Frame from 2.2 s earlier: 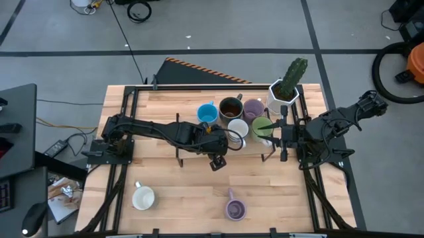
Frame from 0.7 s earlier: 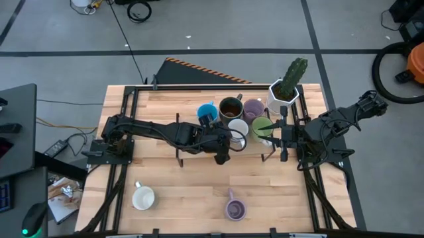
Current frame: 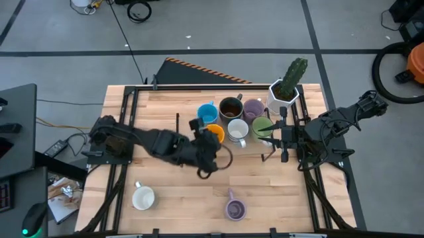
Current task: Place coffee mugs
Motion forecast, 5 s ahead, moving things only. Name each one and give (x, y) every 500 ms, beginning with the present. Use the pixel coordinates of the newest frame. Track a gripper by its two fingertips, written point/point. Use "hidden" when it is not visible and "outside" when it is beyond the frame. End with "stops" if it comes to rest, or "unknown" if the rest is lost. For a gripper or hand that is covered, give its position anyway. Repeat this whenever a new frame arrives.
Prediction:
robot's left gripper: (218, 134)/(221, 143) (200, 151)/(204, 159) (198, 145)/(203, 152) (205, 147)/(210, 154) (211, 144)/(215, 151) (211, 143)/(215, 150) (212, 144)/(216, 152) (195, 137)/(198, 143) (183, 124)/(183, 127) (173, 101)/(174, 103) (165, 105)/(165, 106)
robot's right gripper: (258, 138)/(258, 131) (258, 138)/(258, 131) (258, 139)/(258, 132) (258, 140)/(258, 133) (258, 140)/(258, 133) (258, 140)/(258, 133) (258, 140)/(258, 133) (258, 141)/(258, 134) (258, 141)/(258, 134) (256, 132)/(257, 125) (254, 127)/(255, 121)

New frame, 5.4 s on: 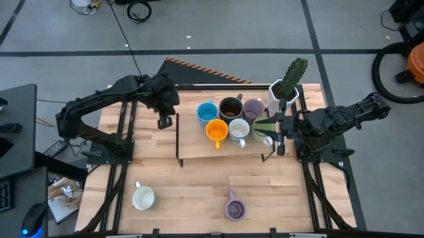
robot's left gripper: (175, 113)/(175, 114) (191, 113)/(191, 115) (196, 118)/(196, 120) (200, 117)/(200, 118) (197, 116)/(197, 117) (191, 121)/(190, 123) (165, 174)/(165, 175) (163, 194)/(163, 195) (157, 206)/(157, 207) (142, 218)/(143, 222) (131, 224)/(130, 231)
robot's right gripper: (254, 129)/(255, 123) (254, 131)/(255, 124) (254, 131)/(255, 124) (254, 131)/(255, 124) (254, 131)/(255, 124) (252, 131)/(252, 124) (248, 137)/(248, 131) (246, 150)/(246, 143) (243, 158)/(242, 151) (241, 159)/(240, 152) (237, 157)/(237, 151)

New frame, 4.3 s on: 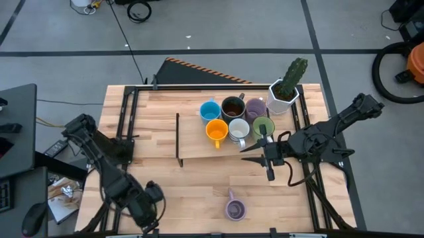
large white mug: hidden (144, 198) (144, 198) (144, 198) (145, 197) (147, 197) (149, 197) hidden (170, 182) stops
robot's left gripper: (148, 215)/(149, 216) (138, 220)/(139, 227) (131, 220)/(131, 225) (138, 214)/(137, 215) (137, 208)/(136, 216) (142, 203)/(139, 211) (143, 205)/(142, 207) (160, 201)/(160, 203) (179, 189)/(180, 190) (182, 188)/(188, 192) (177, 183)/(182, 190)

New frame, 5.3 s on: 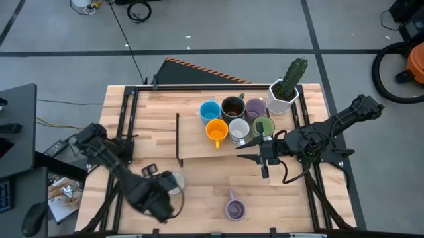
large white mug: (173, 183) (173, 183) (173, 183) (173, 183) (174, 182) (175, 181) (178, 180) (183, 178) (186, 178) (186, 179) (192, 164)
robot's left gripper: (164, 183)/(167, 191) (148, 187)/(152, 195) (143, 195)/(145, 199) (149, 195)/(151, 199) (158, 186)/(163, 195) (164, 185)/(169, 193) (171, 189)/(174, 194) (175, 191)/(176, 193) (178, 189)/(180, 191) (174, 191)/(175, 193) (183, 174)/(184, 177)
robot's right gripper: (237, 156)/(236, 149) (237, 156)/(236, 149) (237, 156)/(236, 150) (236, 154)/(235, 147) (236, 153)/(235, 147) (236, 153)/(235, 147) (236, 154)/(235, 147) (237, 153)/(236, 147) (242, 152)/(242, 145) (246, 153)/(245, 146) (246, 153)/(245, 146)

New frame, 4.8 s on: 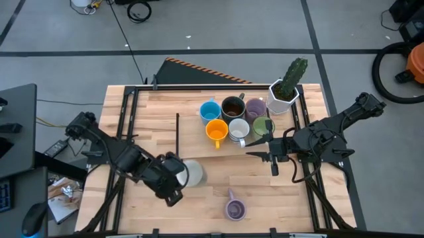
large white mug: (191, 173) (193, 149) (193, 145) (191, 143) (189, 141) (189, 138) (188, 136) (187, 138) (187, 139) (187, 134) (190, 138)
robot's left gripper: (180, 184)/(182, 187) (184, 162)/(185, 164) (181, 154)/(182, 156) (180, 146)/(179, 149) (180, 135)/(178, 138) (181, 126)/(179, 128) (184, 122)/(180, 125) (181, 128)/(179, 130) (180, 131)/(178, 133) (179, 127)/(177, 129) (183, 130)/(181, 132)

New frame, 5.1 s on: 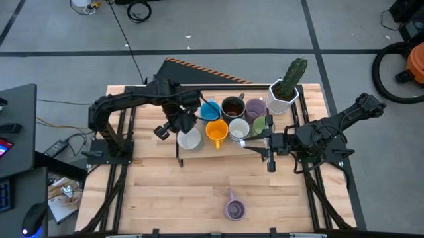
large white mug: (190, 139) (190, 136) (190, 135) (189, 134) (189, 134) (189, 134) hidden hidden hidden (190, 121) (190, 118)
robot's left gripper: (183, 130)/(181, 132) (182, 129)/(179, 132) (183, 124)/(178, 128) (184, 112)/(179, 119) (181, 99)/(178, 107) (185, 125)/(186, 134) (192, 134)/(193, 144) (193, 137)/(193, 144) (190, 136)/(190, 138) (188, 130)/(188, 132) (187, 122)/(187, 125)

